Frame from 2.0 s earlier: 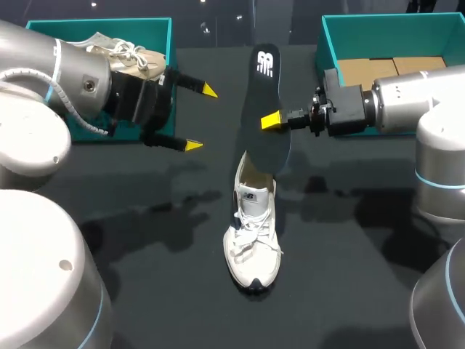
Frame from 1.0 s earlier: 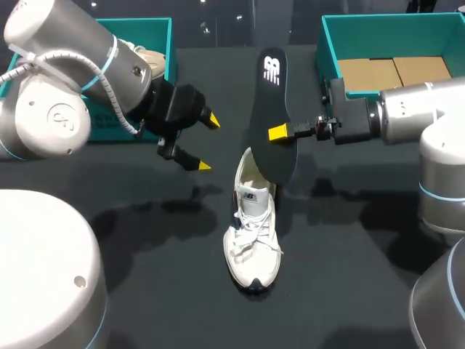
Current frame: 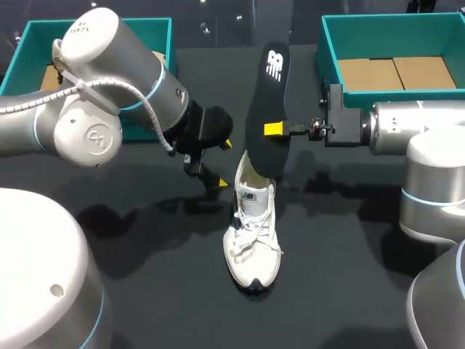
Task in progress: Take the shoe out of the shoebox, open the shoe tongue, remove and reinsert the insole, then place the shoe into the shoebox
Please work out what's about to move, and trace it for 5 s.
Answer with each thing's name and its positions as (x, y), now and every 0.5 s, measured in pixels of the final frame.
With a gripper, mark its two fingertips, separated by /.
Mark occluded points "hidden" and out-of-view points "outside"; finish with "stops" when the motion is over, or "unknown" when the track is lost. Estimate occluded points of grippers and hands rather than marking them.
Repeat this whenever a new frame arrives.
black insole: (269, 113) (266, 112) (263, 111) (260, 111) (262, 111) (266, 112) (261, 113) (261, 115) (261, 123) (260, 135) (258, 147)
robot's left gripper: (227, 151)/(223, 185) (228, 155)/(222, 187) (231, 159)/(224, 190) stops
robot's right gripper: (264, 131)/(264, 131) (260, 130)/(260, 130) (256, 130)/(256, 130) (256, 128)/(256, 128) (253, 131)/(253, 130) (260, 131)/(259, 131) (255, 133)/(254, 133) (255, 135)/(255, 135) (255, 144)/(255, 144) (254, 156)/(254, 156) (253, 169)/(253, 168)

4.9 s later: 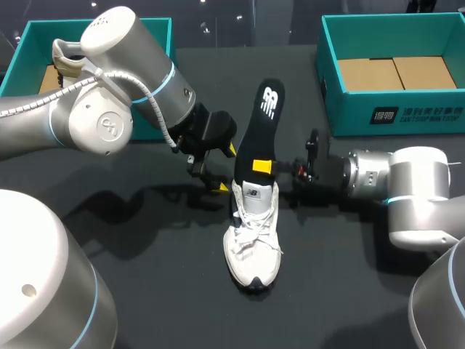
black insole: (259, 145) (257, 155) (255, 160) (256, 159) (255, 157) (253, 153) (252, 154) (253, 160) stops
robot's right gripper: (253, 167)/(252, 166) (253, 177)/(253, 177) (250, 183)/(250, 183) (250, 183)/(249, 182) (249, 181)/(249, 180) (248, 177)/(247, 175) (248, 173)/(247, 171) (248, 179)/(248, 179) (251, 185)/(251, 185) (250, 185)/(249, 182) (250, 180)/(249, 176)

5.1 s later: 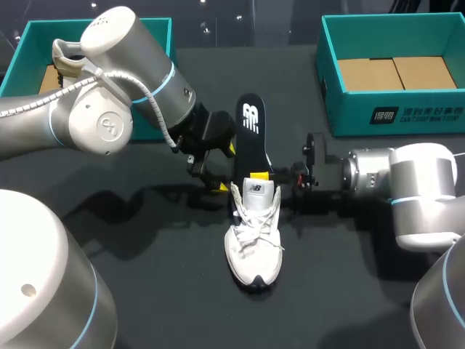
black insole: (253, 159) (251, 160) (251, 161) (253, 171) (255, 182) (256, 188) (255, 189) (254, 198) (254, 206) (254, 207) (254, 218)
robot's right gripper: (250, 179)/(249, 176) (252, 176)/(251, 171) (249, 166)/(248, 161) (245, 156)/(245, 155) (251, 177)/(251, 176) (249, 181)/(249, 178) (246, 167)/(246, 163) (246, 165)/(246, 165) (245, 181)/(245, 180) (245, 163)/(245, 161) (247, 171)/(248, 171)

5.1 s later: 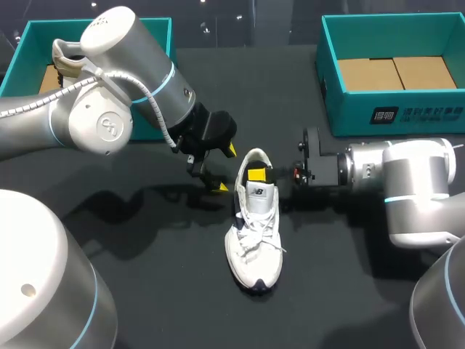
robot's left gripper: (231, 159)/(224, 190) (231, 159)/(224, 190) (231, 159)/(224, 190) (231, 159)/(224, 190) (226, 142)/(218, 174) (206, 129)/(195, 162) (181, 108)/(166, 141) (173, 101)/(157, 134) (160, 98)/(137, 128) (153, 93)/(128, 122) (153, 93)/(128, 122)
robot's right gripper: (248, 176)/(248, 176) (244, 171)/(246, 167) (248, 165)/(249, 164) (249, 173)/(249, 171) (258, 166)/(261, 164) (284, 166)/(287, 165) (307, 158)/(309, 159) (315, 150)/(315, 150) (306, 155)/(306, 155) (292, 158)/(292, 158) (265, 155)/(265, 155)

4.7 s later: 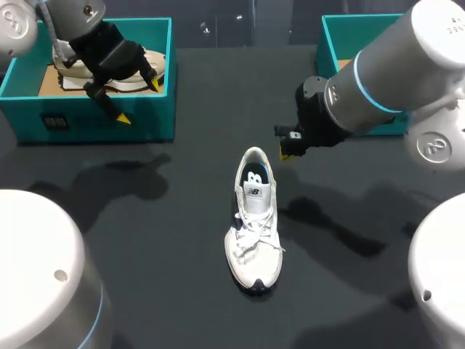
robot's right gripper: (280, 157)/(280, 157) (262, 156)/(262, 156) (265, 165)/(265, 165) (261, 167)/(261, 167) (258, 172)/(258, 172) (263, 183)/(263, 183) (270, 185)/(270, 185) (264, 192)/(264, 192) (265, 176)/(265, 176) (260, 194)/(260, 194) (250, 185)/(250, 185)

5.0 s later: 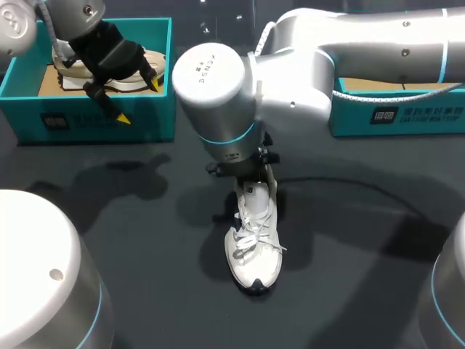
robot's right gripper: (250, 185)/(250, 185) (250, 185)/(250, 185) (246, 188)/(255, 187) (241, 193)/(262, 191) (233, 195)/(272, 191) (235, 197)/(271, 194) (238, 199)/(271, 196) (233, 205)/(271, 202) (235, 220)/(273, 219) (250, 229)/(269, 228) (244, 209)/(259, 207)

